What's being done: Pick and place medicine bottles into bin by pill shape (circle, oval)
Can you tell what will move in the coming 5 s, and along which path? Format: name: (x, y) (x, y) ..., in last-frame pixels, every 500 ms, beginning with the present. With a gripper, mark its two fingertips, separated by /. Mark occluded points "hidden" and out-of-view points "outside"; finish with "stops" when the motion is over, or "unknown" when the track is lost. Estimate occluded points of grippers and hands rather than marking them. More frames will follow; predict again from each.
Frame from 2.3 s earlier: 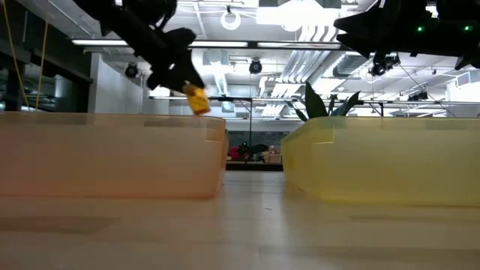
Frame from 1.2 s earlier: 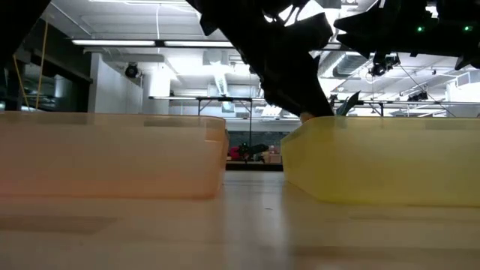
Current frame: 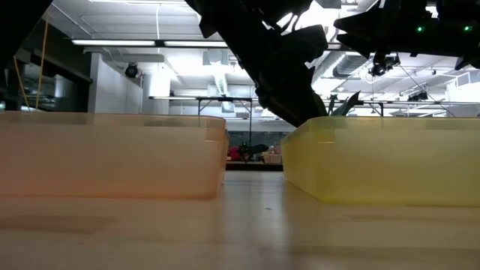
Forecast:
robot's left gripper: (309, 124)/(320, 123) (288, 44)/(298, 33) outside outside (179, 3)/outside (148, 36)/(132, 3) outside outside outside outside outside
robot's right gripper: (335, 24)/(337, 37) (334, 26)/(337, 39) (334, 28)/(336, 41) (334, 28)/(336, 41) (334, 28)/(336, 41) (333, 28)/(336, 41) (333, 30)/(335, 43) (332, 34)/(334, 49) (330, 53)/(332, 68) stops

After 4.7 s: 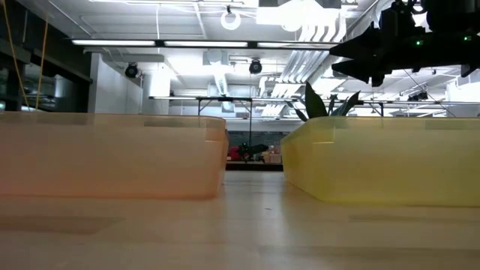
large amber pill bottle: hidden hidden hidden hidden hidden hidden (10, 15) (238, 48) (312, 68) hidden hidden
robot's left gripper: outside outside outside outside outside outside outside (236, 39)/(233, 32) (303, 58)/(303, 52) (309, 124)/(307, 126) (310, 125)/(309, 128)
robot's right gripper: (330, 52)/(332, 67) (330, 52)/(332, 67) (330, 52)/(332, 67) (330, 52)/(332, 67) (330, 52)/(332, 67) (330, 52)/(332, 67) (330, 51)/(332, 67) (331, 42)/(332, 59) stops

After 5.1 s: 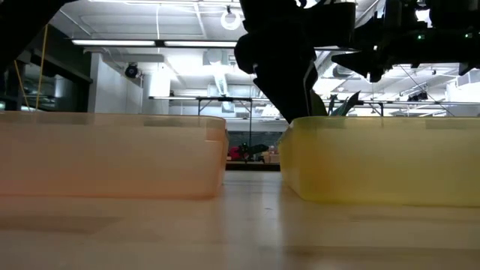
robot's left gripper: (310, 125)/(308, 129) (295, 57)/(299, 53) outside (180, 58)/(193, 49) (161, 124)/(178, 119) (161, 143)/(179, 141) (166, 144)/(181, 141) (169, 143)/(180, 141) stops

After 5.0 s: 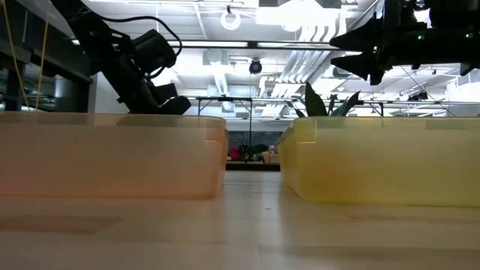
pink pill bottle: hidden hidden (172, 96) (147, 95) hidden hidden hidden hidden hidden hidden hidden
robot's left gripper: (170, 143)/(177, 142) (173, 138)/(179, 136) (180, 85)/(183, 79) (162, 75)/(158, 71) (161, 119)/(159, 119) (160, 123)/(156, 121) (184, 63)/(190, 62) (193, 117)/(204, 116) (195, 133)/(206, 134) (188, 137)/(200, 137) (190, 143)/(203, 141)

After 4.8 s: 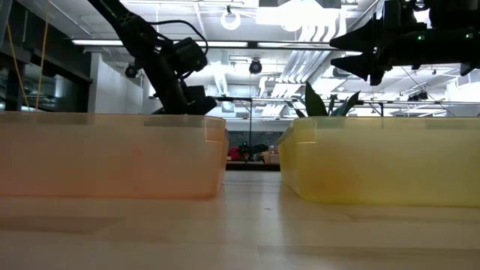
clear bottle with red pills: hidden hidden hidden hidden hidden (340, 70) (340, 129) (341, 129) hidden hidden hidden
robot's left gripper: (188, 138)/(201, 138) (191, 148)/(203, 147) (191, 148)/(201, 147) (204, 131)/(209, 130) (263, 47)/(267, 41) (337, 53)/(344, 48) (337, 104)/(343, 104) (338, 104)/(344, 103) (337, 104)/(348, 102) (280, 72)/(286, 69) (201, 12)/outside

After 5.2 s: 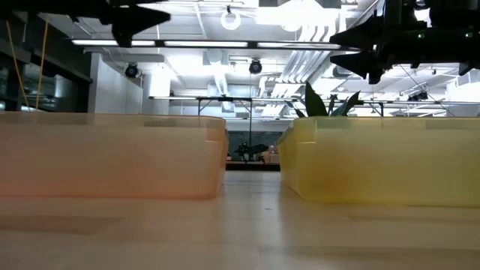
robot's left gripper: (172, 16)/outside (159, 7)/outside (136, 10)/outside outside outside outside outside outside outside outside (99, 14)/(86, 7)

